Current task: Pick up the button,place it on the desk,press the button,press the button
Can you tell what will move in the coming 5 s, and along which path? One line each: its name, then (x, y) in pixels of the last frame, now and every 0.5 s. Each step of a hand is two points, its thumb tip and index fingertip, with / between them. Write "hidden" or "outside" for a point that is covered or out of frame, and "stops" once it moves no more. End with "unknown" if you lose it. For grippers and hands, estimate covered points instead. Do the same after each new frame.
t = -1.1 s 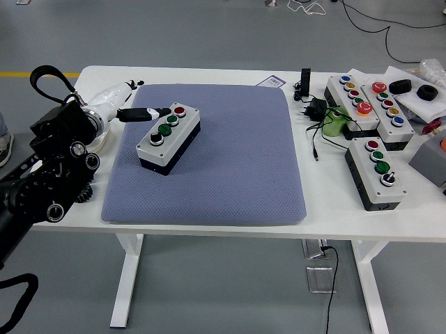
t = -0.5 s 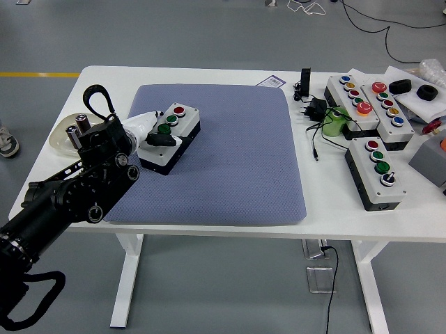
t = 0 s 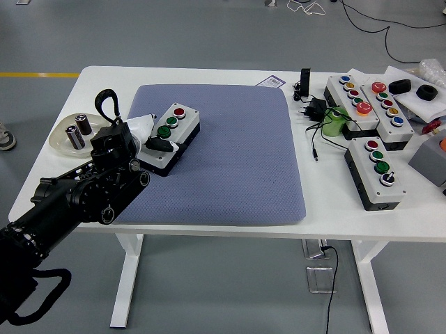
grey push-button control box: (168, 139) (166, 137) (176, 131) (197, 132) (209, 156) (206, 163) stops
left robot hand: (181, 146)/(155, 116) (178, 147)/(152, 117) (185, 143)/(162, 113) (200, 145)/(185, 111) (206, 170)/(206, 134) (200, 177)/(207, 134) (202, 143)/(208, 83) (205, 132)/(212, 82) (204, 152)/(219, 133) (198, 161)/(214, 146) (198, 159)/(214, 141)

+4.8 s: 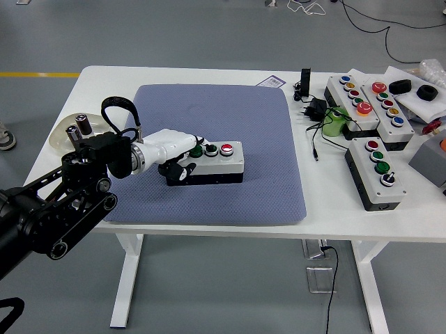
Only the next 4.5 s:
left robot hand: (195, 165)/(210, 148) (203, 149)/(220, 131) (216, 157)/(233, 141) (213, 162)/(228, 142) (215, 131)/(230, 109) (183, 74)/(176, 46) (101, 50)/(100, 23) (59, 52)/(72, 29) (58, 54)/(71, 30) (58, 55)/(71, 32)

